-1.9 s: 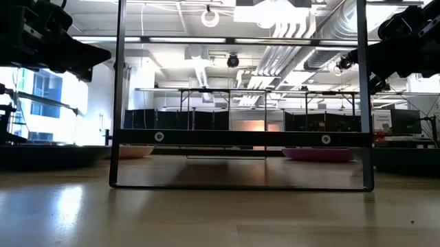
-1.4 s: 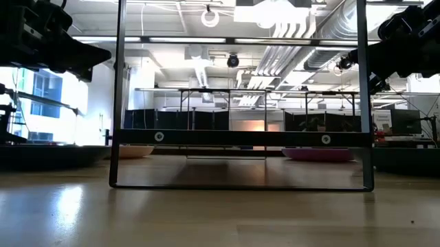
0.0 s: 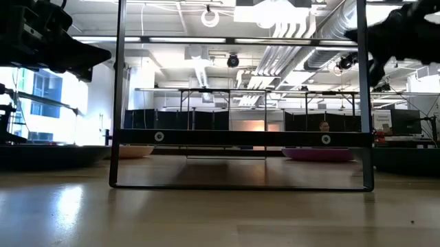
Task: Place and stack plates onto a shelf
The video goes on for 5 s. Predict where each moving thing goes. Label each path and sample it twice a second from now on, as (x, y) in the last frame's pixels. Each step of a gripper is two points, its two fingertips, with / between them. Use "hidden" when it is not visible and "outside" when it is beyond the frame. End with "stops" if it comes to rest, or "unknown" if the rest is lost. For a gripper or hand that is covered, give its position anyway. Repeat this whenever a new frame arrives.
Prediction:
magenta plate: (319, 154) (319, 154) (319, 154) (319, 154) (320, 154) (321, 151) (332, 103) (302, 102) (261, 116) (228, 128) (227, 128)
robot's right gripper: (343, 31)/(343, 31) (336, 12)/(336, 14) (331, 98)/(347, 100) (348, 143)/(368, 145) (353, 157)/(370, 160) (359, 151)/(360, 151) (365, 98)/(365, 98) (335, 91)/(335, 91) (281, 107)/(281, 107) (265, 127)/(265, 127) (264, 125)/(270, 128)

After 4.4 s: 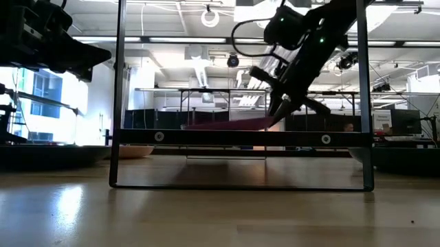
robot's left gripper: (110, 56)/(110, 56) (110, 56)/(110, 56) (110, 56)/(110, 56) (111, 40)/(111, 40) (111, 23)/(111, 23) (112, 22)/(112, 22) (125, 5)/(124, 1) (110, 74)/(122, 66) (73, 127)/(91, 120) (59, 146)/(80, 141) (67, 150)/(86, 144)
robot's right gripper: (266, 125)/(266, 125) (264, 127)/(267, 129) (278, 87)/(290, 95) (272, 9)/(277, 24) (289, 14)/(294, 26) (309, 21)/(311, 32) (311, 9)/(315, 20) (309, 13)/(312, 24) (303, 22)/(307, 32) (301, 26)/(305, 35) (301, 27)/(305, 35)

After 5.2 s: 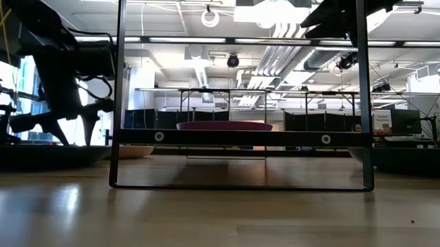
peach plate: (115, 152) (123, 151) (126, 117) (140, 71) (194, 52) (214, 81) (220, 105) (225, 109) (230, 113) stops
robot's left gripper: (72, 151)/(86, 147) (79, 148)/(79, 148) (87, 111)/(87, 111) (99, 70)/(99, 70) (163, 82)/(163, 82) (173, 109)/(173, 109) (183, 115)/(184, 115) (181, 114)/(187, 107) (173, 31)/(178, 23) (163, 19)/(164, 8) (163, 21)/(164, 10)
robot's right gripper: (301, 27)/(305, 35) (301, 27)/(305, 35) (301, 27)/(305, 35) (301, 26)/(305, 35) (301, 26)/(305, 35) (301, 26)/(305, 35) (301, 26)/(305, 35) (301, 26)/(305, 35) outside/(294, 11) outside/(293, 9) (339, 65)/(346, 68)

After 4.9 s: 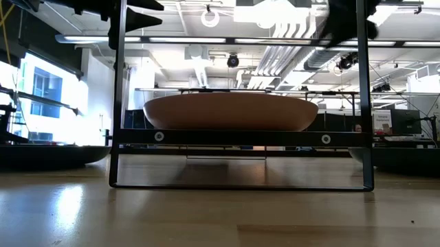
dark green plate: (412, 161) (412, 161) (412, 161) (412, 161) (412, 157) (399, 125) (328, 76) hidden hidden hidden hidden
robot's left gripper: (163, 21)/(164, 10) (163, 22)/(164, 11) (162, 22)/(164, 11) (162, 22)/(164, 11) (162, 23)/(164, 12) (162, 24)/(164, 14) (160, 20)/(162, 9) outside outside outside (158, 11)/(161, 2)
robot's right gripper: (321, 47)/(327, 53) (379, 120)/(383, 120) (378, 142)/(377, 142) (379, 156)/(374, 156) (391, 150)/(391, 150) (392, 110)/(392, 110) (342, 70)/(342, 70) (270, 96)/(270, 96) (264, 109)/(264, 109) (260, 106)/(266, 111) (277, 83)/(287, 92)

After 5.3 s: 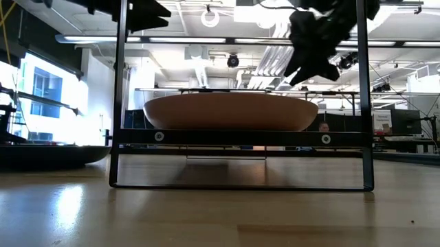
robot's left gripper: (169, 24)/(171, 17) (170, 17)/(170, 16) (156, 93)/(156, 93) (163, 125)/(163, 125) (180, 127)/(180, 127) (177, 95)/(177, 95) (162, 0)/(162, 0) (162, 1)/(162, 1) (125, 93)/(129, 88) (99, 139)/(105, 135) (87, 160)/(89, 159)
robot's right gripper: (286, 76)/(290, 83) (292, 20)/(291, 20) (292, 22)/(292, 22) (291, 27)/(291, 27) (292, 30)/(292, 30) (292, 31)/(292, 31) (291, 27)/(291, 27) (291, 24)/(291, 24) (291, 25)/(291, 25) (291, 29)/(291, 29) (293, 34)/(293, 34)

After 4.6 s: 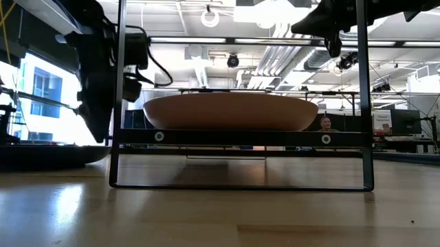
black plate: (45, 157) (46, 148) (85, 140) (121, 73) (151, 51) (181, 43) (198, 40) (208, 40) (221, 38) (228, 61) (237, 84)
robot's left gripper: (100, 143)/(104, 139) (87, 161)/(89, 160) (88, 140)/(88, 140) (112, 77)/(112, 77) (151, 68)/(151, 68) (164, 72)/(164, 72) (170, 73)/(171, 72) (171, 68)/(172, 65) (155, 39)/(158, 32) (160, 15)/(162, 5) (159, 13)/(160, 3)
robot's right gripper: (292, 30)/(292, 30) (293, 34)/(293, 34) (292, 38)/(292, 38) (282, 28)/(282, 28) (267, 19)/(270, 38) (237, 31)/(242, 55) (229, 38)/(233, 58) (234, 58)/(235, 60) (254, 60)/(254, 60) (263, 67)/(263, 67) (262, 86)/(263, 89)

